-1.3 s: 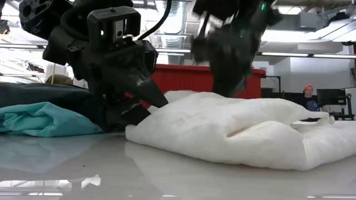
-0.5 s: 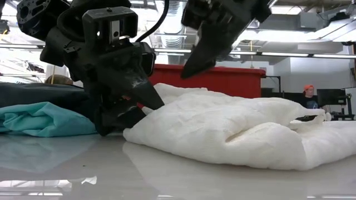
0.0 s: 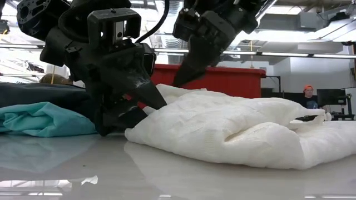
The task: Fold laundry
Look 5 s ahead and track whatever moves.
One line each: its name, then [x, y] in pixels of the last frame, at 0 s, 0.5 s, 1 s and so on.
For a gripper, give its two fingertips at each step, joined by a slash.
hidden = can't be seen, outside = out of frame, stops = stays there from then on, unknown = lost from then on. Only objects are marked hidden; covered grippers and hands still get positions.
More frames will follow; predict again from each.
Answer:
robot's left gripper: [149, 142]/[156, 124] [150, 142]/[157, 124] [149, 143]/[157, 124] [149, 143]/[156, 125] [147, 145]/[154, 128] [154, 136]/[160, 114] [154, 89]/[156, 60] [127, 69]/[139, 46] [151, 99]/[172, 57] [137, 122]/[175, 78] [143, 119]/[181, 74]
robot's right gripper: [175, 79]/[173, 86] [178, 88]/[173, 94] [181, 96]/[181, 96] [212, 113]/[212, 113] [227, 106]/[224, 108] [203, 62]/[200, 68] [220, 118]/[217, 120] [200, 60]/[200, 66] [229, 14]/[226, 24] outside/[248, 5] outside

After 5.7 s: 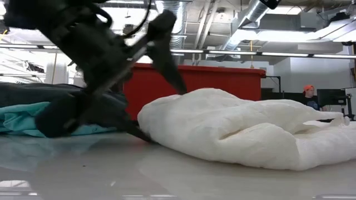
white garment: [246, 128] [266, 129] [258, 101] [202, 93] [180, 87] [166, 87] [176, 85] [180, 88] [178, 95] [175, 101] [171, 100]
robot's left gripper: [154, 139]/[188, 99] [192, 144]/[218, 108] [215, 71]/[216, 69] [155, 28]/[156, 27] [133, 14]/[134, 12] [121, 19]/[123, 18] outside outside [171, 15]/[172, 14] [164, 24]/[166, 23] [157, 31]/[159, 29]
robot's right gripper: outside outside [279, 24]/[279, 24] [250, 58]/[250, 58] [199, 115]/[199, 115] [221, 88]/[220, 89] [211, 99]/[211, 99] [208, 116]/[208, 116] [185, 112]/[185, 112] [145, 121]/[145, 121] [204, 105]/[204, 105]

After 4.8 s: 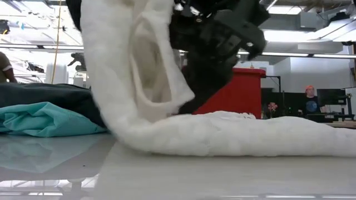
white garment: [175, 100] [164, 99] [148, 99] [129, 101] [125, 106] [127, 107] [138, 107] [159, 108] [178, 111] [195, 108] [195, 108]
robot's left gripper: [160, 28]/[162, 27] [158, 30]/[161, 29] [156, 23]/[159, 22] [117, 20]/[120, 19] [113, 21]/[115, 20] [118, 18]/[120, 16] [155, 26]/[158, 25] [191, 30]/[195, 27] [208, 12]/outside outside outside
robot's right gripper: [179, 114]/[179, 114] [213, 61]/[212, 61] [151, 75]/[151, 75] [93, 60]/[93, 60] [103, 54]/[103, 54] outside outside outside outside outside outside/[264, 12]

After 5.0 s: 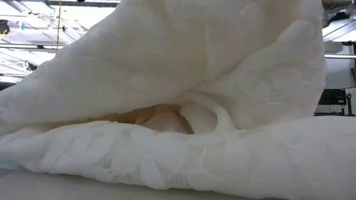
white garment: [195, 108] [195, 108] [196, 109] [197, 109] [196, 109] [196, 106] [238, 106] [240, 110] [199, 113] [158, 117] [142, 118]
robot's left gripper: outside outside outside outside outside outside outside outside outside [98, 1]/outside outside
robot's right gripper: outside/[264, 12] [256, 14]/[277, 46] [233, 46]/[265, 77] [295, 46]/[323, 73] [272, 76]/[291, 91] [260, 26]/[261, 27] outside outside outside [231, 133]/[237, 133] [218, 77]/[222, 81]

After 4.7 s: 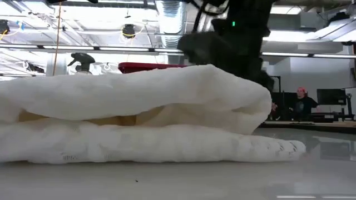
white garment: [142, 118] [142, 118] [142, 119] [142, 119] [142, 119] [155, 122] stops
robot's left gripper: outside outside [135, 9]/outside [129, 78]/[141, 62] [125, 93]/[137, 80] [114, 164]/[124, 163] [130, 124]/[141, 117] outside outside [59, 65]/[93, 39] [67, 103]/[108, 79]
robot's right gripper: [216, 123]/[221, 124] [212, 63]/[215, 68] [179, 59]/[179, 59] [155, 65]/[155, 66] [148, 102]/[148, 102] [150, 102]/[150, 102] [169, 76]/[169, 77] [252, 23]/[248, 30] outside outside outside

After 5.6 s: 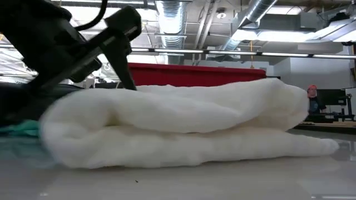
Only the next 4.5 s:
white garment: [182, 124] [223, 114] [203, 94] [165, 75] [123, 64] [67, 68] [55, 70] stops
robot's left gripper: [107, 150]/[146, 120] [149, 137]/[151, 135] [163, 45]/[164, 44] [166, 27]/[166, 26] [118, 27]/[118, 26] [51, 49]/[52, 49] [36, 54]/[49, 50] [51, 30]/[66, 22] [86, 9]/[89, 5] [76, 27]/[76, 27]
robot's right gripper: outside outside outside outside outside outside outside outside outside [101, 14]/[101, 14]

